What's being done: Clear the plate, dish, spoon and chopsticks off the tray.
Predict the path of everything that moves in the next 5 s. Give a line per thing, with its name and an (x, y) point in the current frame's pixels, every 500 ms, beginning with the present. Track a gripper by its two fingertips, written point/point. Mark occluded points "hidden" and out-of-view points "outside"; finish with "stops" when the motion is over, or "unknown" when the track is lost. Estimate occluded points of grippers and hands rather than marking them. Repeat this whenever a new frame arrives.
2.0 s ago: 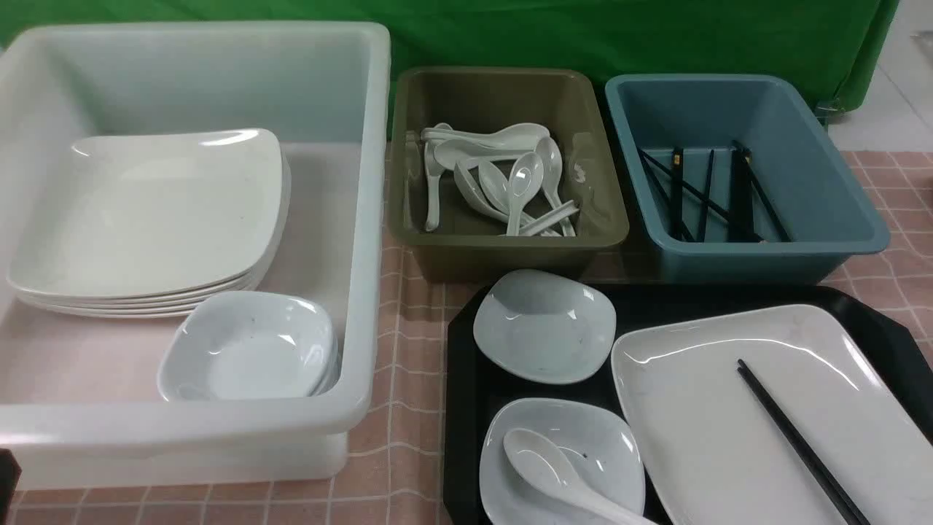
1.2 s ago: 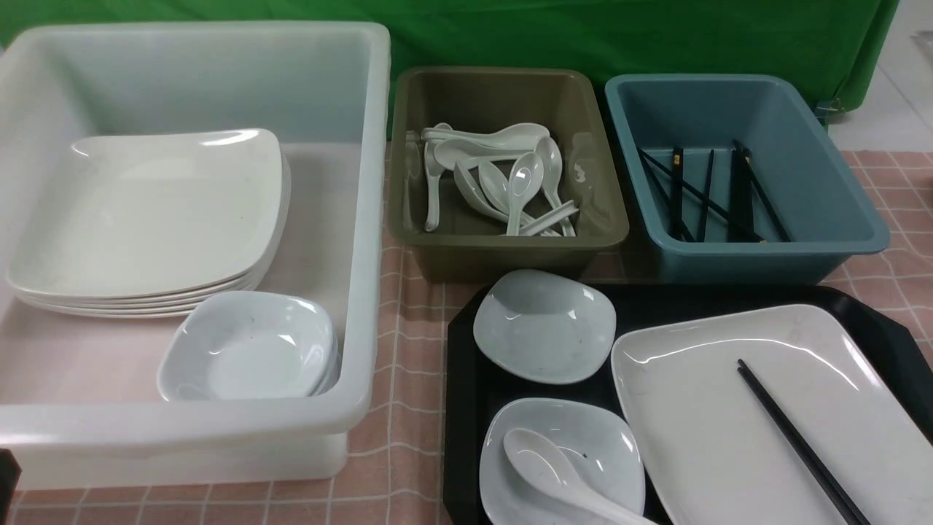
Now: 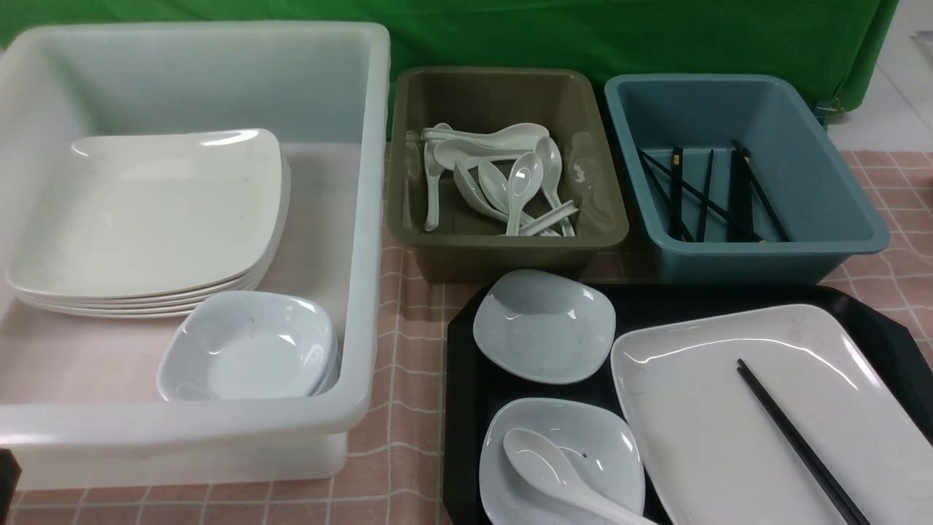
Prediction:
black chopsticks: (811, 452) (811, 452) (812, 454) (816, 458) (830, 435) (828, 160) (772, 117) (704, 191) stops
robot's left gripper: outside/(2, 464) outside/(2, 464) outside/(2, 464) outside/(2, 464) outside/(2, 464) outside/(2, 464) outside/(2, 464) outside/(2, 464) outside/(2, 464) outside/(1, 462) outside
robot's right gripper: outside outside (864, 500)/(911, 494) (833, 503)/(875, 492) (864, 476)/(884, 472) (839, 66)/(861, 65) (750, 148)/(786, 151) (859, 159)/(863, 159) outside outside outside

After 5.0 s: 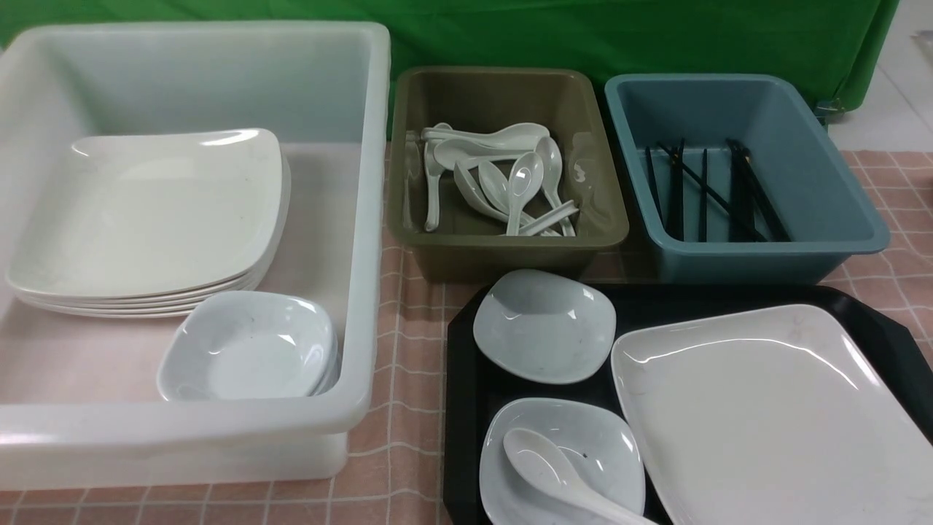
white soup spoon: (571, 480) (571, 480) (571, 480) (571, 480) (571, 480) (579, 484) (588, 488) (598, 493) (614, 366) (631, 240) (573, 104)
robot's left gripper: outside (108, 301)/(112, 300) (483, 459)/(489, 463) (564, 517)/outside (571, 475)/(570, 512) (589, 471)/(584, 506) (616, 471)/(612, 513) (618, 474)/outside (616, 499)/(616, 520) (670, 338)/(678, 354) (562, 87)/(570, 86)

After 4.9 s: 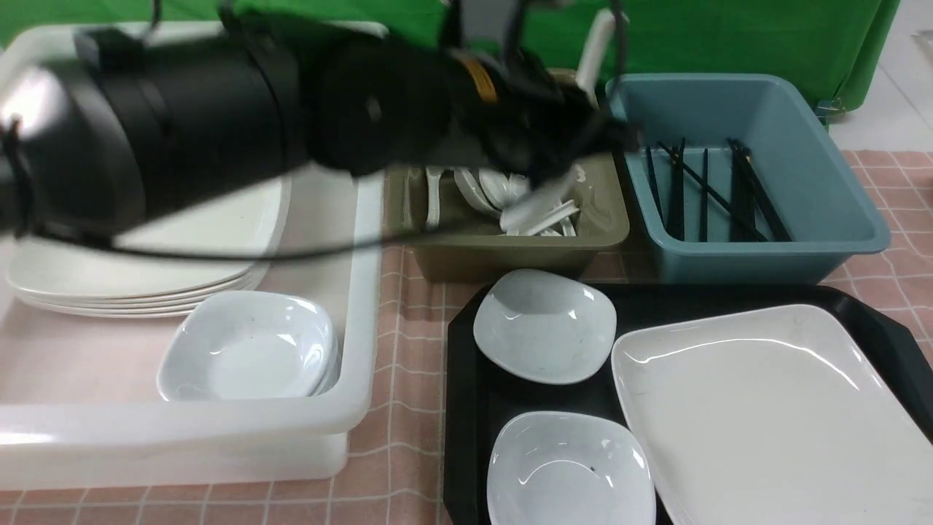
white soup spoon: (580, 96) (546, 137) (512, 178) (478, 219) hidden hidden hidden hidden hidden hidden (478, 219)
small white dish: (570, 478) (570, 478) (570, 478) (570, 478) (570, 478) (570, 478) (570, 478) (573, 478) (570, 485) (562, 405) (554, 264)
robot's left gripper: (585, 134)/(592, 135) (536, 74)/(545, 73) (508, 103)/(551, 106) (492, 142)/(492, 142) (545, 363)/(545, 363) (563, 405)/(590, 427) (559, 402)/(579, 439) (560, 404)/(575, 441) (552, 436)/(558, 451) (579, 409)/(581, 411) (584, 265)/(586, 266)

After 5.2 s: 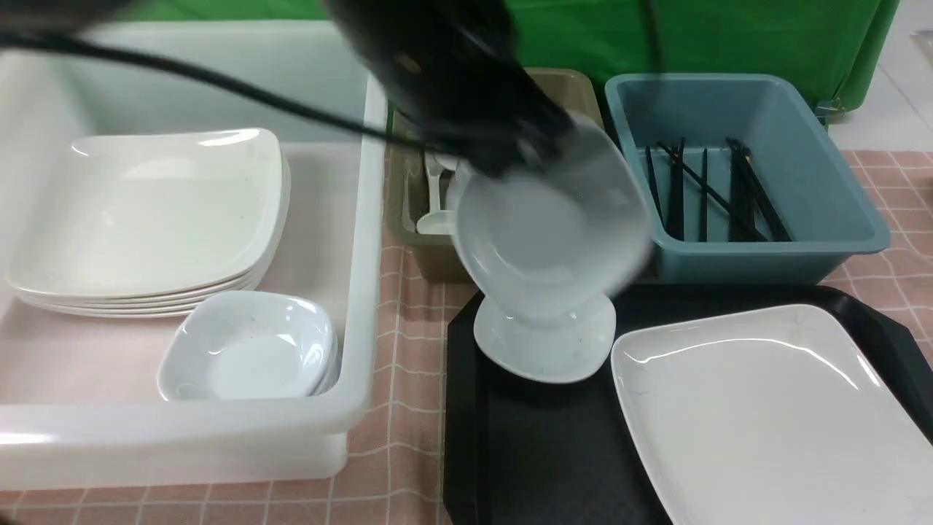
small white dish: (551, 217) (268, 219) (248, 316) (248, 331) (245, 346) stops
small white dish: (545, 327) (545, 327) (545, 327) (545, 327) (545, 327) (545, 327) (545, 327) (544, 325) (529, 297) (466, 204) (265, 287)
robot's left gripper: (481, 140)/(483, 141) (185, 178)/(187, 178) (190, 283)/(192, 282) (166, 309)/(181, 308) (179, 221)/(200, 217) (452, 277)/(454, 278) (541, 325)/(554, 378) (557, 338)/(566, 390) (567, 359)/(568, 361) (468, 190)/(469, 192) (217, 258)/(219, 259)

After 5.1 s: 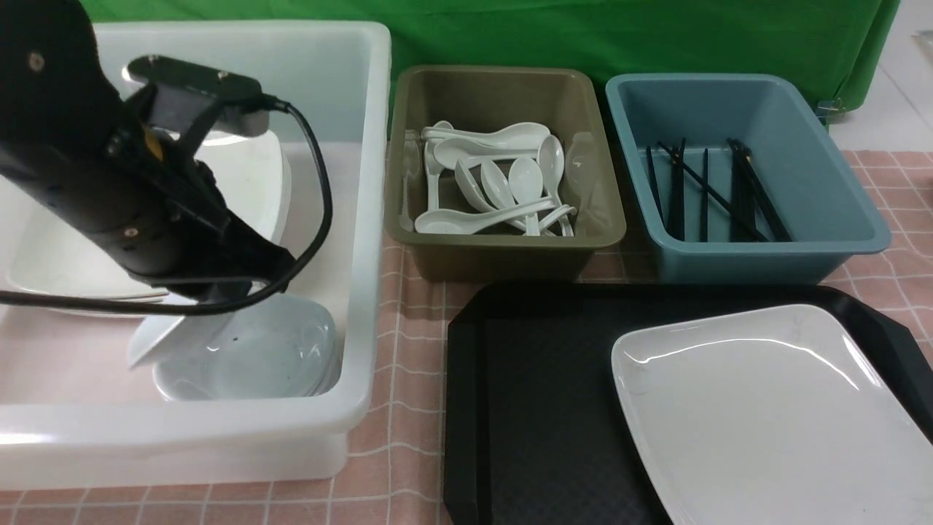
small white dish: (211, 309) (240, 327) (249, 338) stops
large white square plate: (777, 430) (777, 430) (777, 430) (777, 430) (777, 430) (777, 430) (777, 430) (761, 422) (744, 415) (731, 413) (718, 417)
robot's left gripper: (236, 284)/(238, 285) (263, 295)/(281, 301) (253, 252)/(310, 264) (303, 289)/(304, 290) stops
robot's right gripper: outside outside outside outside outside outside (919, 502)/outside (804, 484)/(870, 510) (882, 508)/outside (854, 449)/(922, 449) (863, 439)/(930, 441)

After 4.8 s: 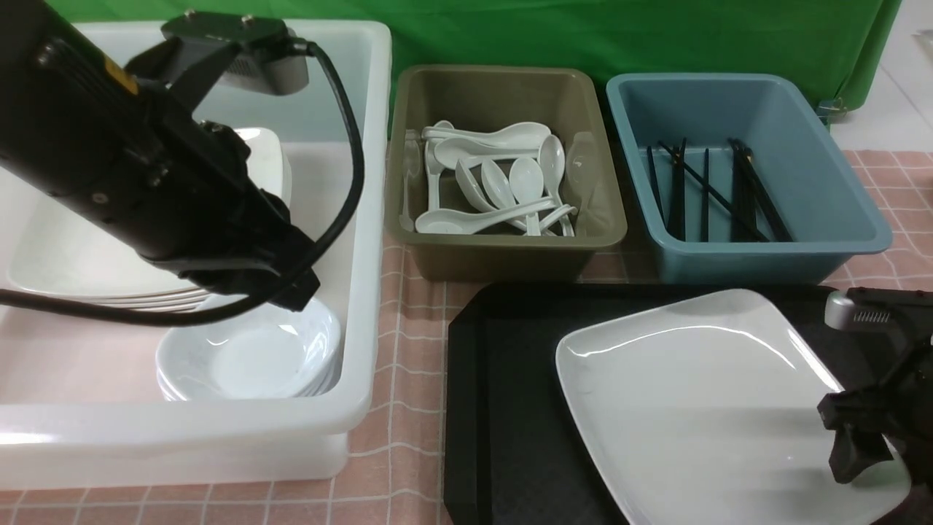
large white square plate: (726, 419) (707, 416) (686, 411) (668, 405) (667, 405) (677, 346) (673, 212) (594, 98) (221, 65) (97, 61) (73, 76)
robot's left gripper: (301, 288)/(302, 289) (301, 289)/(302, 289) (301, 289)/(302, 289) (301, 289)/(302, 289) (300, 288)/(301, 289) (295, 288)/(296, 288) (151, 204)/(152, 204) outside outside outside outside
robot's right gripper: (846, 444)/(912, 444) (827, 432)/(887, 439) (807, 452)/(855, 461) (810, 455)/(840, 461) (816, 454)/(838, 459) (875, 411)/(883, 412) (932, 313)/outside (796, 80)/(802, 85) (386, 58)/(393, 62) (268, 105)/(275, 111) (241, 145)/(248, 150)

